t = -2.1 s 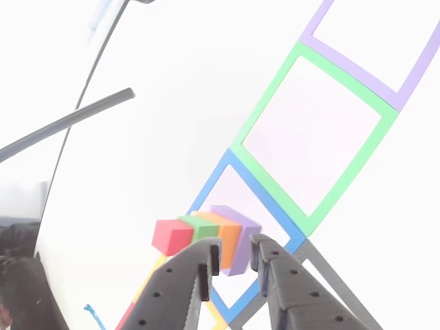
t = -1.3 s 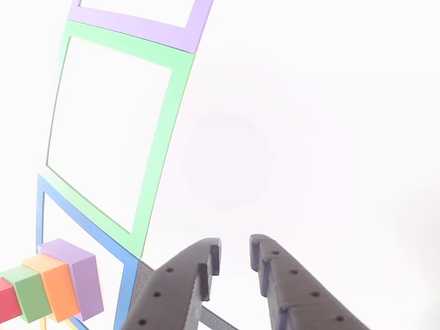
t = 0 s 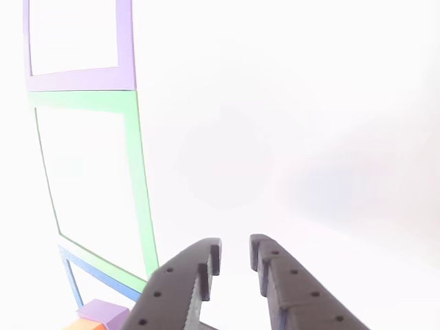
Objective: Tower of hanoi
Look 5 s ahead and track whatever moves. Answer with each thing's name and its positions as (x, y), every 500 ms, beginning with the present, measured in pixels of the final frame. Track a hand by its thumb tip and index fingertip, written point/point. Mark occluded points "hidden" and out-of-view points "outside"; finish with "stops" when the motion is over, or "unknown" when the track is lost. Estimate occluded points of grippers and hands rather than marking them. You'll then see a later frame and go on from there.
purple block: (107, 320) (105, 321) (109, 320) (114, 318) (119, 317) stops
orange block: (85, 326) (85, 327) (87, 326) (93, 325) (99, 324) (102, 324) stops

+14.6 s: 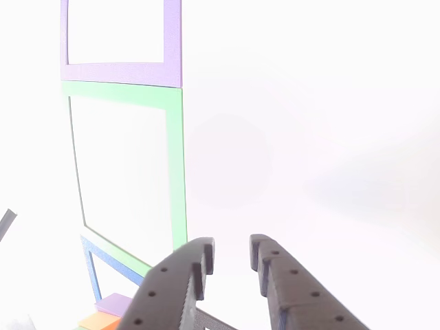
human hand: outside outside outside outside outside outside outside (130, 327)/(93, 316) (130, 328)/(93, 315) (87, 329)/(78, 322) (56, 329)/(66, 328)

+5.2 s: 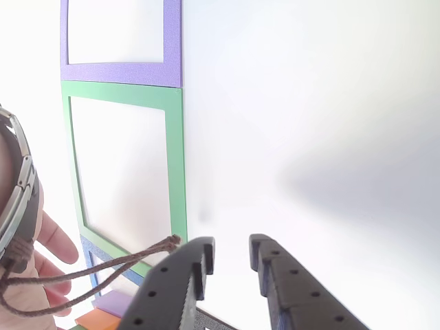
purple block: (120, 314) (120, 314) (120, 314) (104, 309) (88, 304) (67, 96) (103, 6) stops
orange block: (100, 322) (100, 322) hidden hidden (58, 314) (32, 100) (69, 5) stops
green block: (78, 328) (78, 328) hidden hidden (25, 320) hidden (27, 3) stops
red block: hidden hidden hidden hidden (3, 324) hidden (3, 2) stops
human hand: (55, 329)/(65, 329) (51, 328)/(60, 320) (136, 323)/(92, 307) (122, 309)/(75, 288) (108, 296)/(58, 270) (69, 115)/(27, 93) outside outside outside outside outside

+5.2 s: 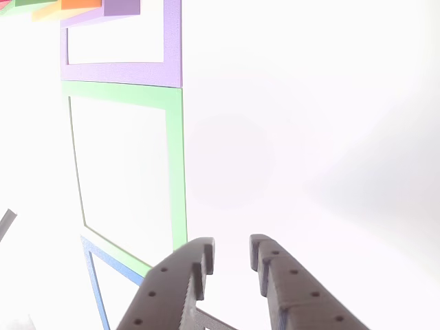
purple block: (104, 7) (104, 7) (104, 7) (104, 7) (104, 7) (104, 7) (104, 7) (104, 7) (104, 7) (92, 2) (274, 3)

